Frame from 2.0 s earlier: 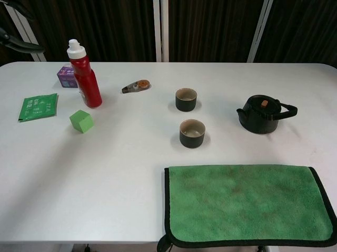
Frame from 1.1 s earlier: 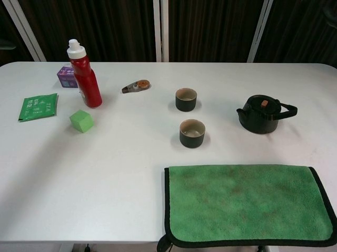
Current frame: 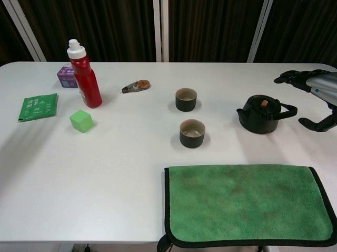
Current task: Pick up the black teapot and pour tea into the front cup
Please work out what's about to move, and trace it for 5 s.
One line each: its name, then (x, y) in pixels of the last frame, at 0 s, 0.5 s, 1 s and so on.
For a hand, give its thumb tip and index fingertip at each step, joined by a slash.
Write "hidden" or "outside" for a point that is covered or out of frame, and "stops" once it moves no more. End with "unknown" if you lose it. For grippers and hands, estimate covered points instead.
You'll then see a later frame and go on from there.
right robot hand: (300, 120)/(275, 81) (276, 123)/(251, 82) (268, 110)/(245, 69) (262, 99)/(239, 60) (260, 96)/(236, 59) (275, 100)/(247, 67) (274, 106)/(251, 87) (275, 108)/(259, 97) (277, 109)/(265, 101) (276, 113)/(268, 106) (272, 111)/(270, 103)

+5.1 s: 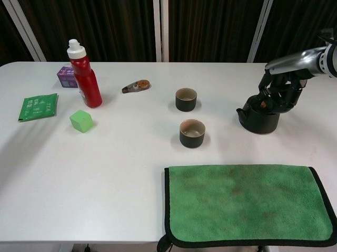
black teapot: (262, 110) (262, 110) (262, 110) (261, 110) (261, 113) (261, 111) (262, 107) (262, 104) (260, 103) (256, 101) (243, 94)
right robot hand: (271, 110)/(270, 102) (267, 110)/(274, 99) (265, 104)/(272, 97) (264, 113)/(270, 96) (257, 110)/(268, 92) (258, 107)/(269, 89) (260, 106)/(272, 85) (245, 94)/(272, 83) (250, 76)/(270, 81) (244, 73)/(264, 78) (228, 68)/(249, 72)

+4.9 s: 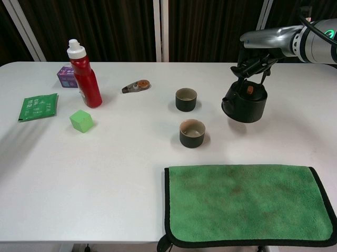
black teapot: (246, 94) (231, 92) (222, 93) (219, 92) (216, 91) (214, 92) (214, 90) (214, 90) (216, 90) stops
right robot hand: (232, 68)/(253, 72) (212, 69)/(232, 70) (201, 74)/(221, 73) (195, 76)/(215, 73) (189, 78)/(210, 73) (186, 80)/(207, 75) (185, 80)/(206, 74) (185, 80)/(206, 74) (187, 80)/(208, 74) stops

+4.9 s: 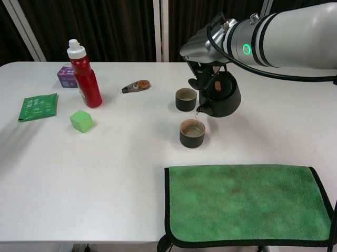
black teapot: (219, 89) (216, 90) (212, 86) (225, 83) (244, 91) (252, 98) (253, 102) (255, 104) (255, 106) (256, 107) (259, 108)
right robot hand: (190, 80)/(210, 74) (188, 79)/(209, 73) (187, 69)/(208, 66) (209, 57)/(231, 59) (233, 63)/(255, 68) (242, 73)/(262, 77) (242, 77)/(262, 81) (243, 81)/(263, 83) (244, 82)/(263, 85) (244, 83)/(263, 86) (244, 87)/(264, 87)

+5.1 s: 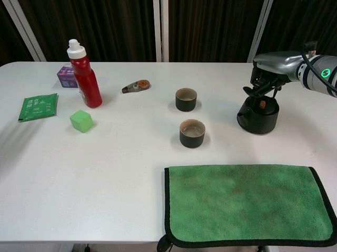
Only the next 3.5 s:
right robot hand: (244, 88)/(264, 87) (244, 91)/(264, 88) (246, 104)/(263, 89) (246, 104)/(263, 89) (236, 100)/(260, 90) (234, 96)/(255, 93) (239, 71)/(244, 33) outside

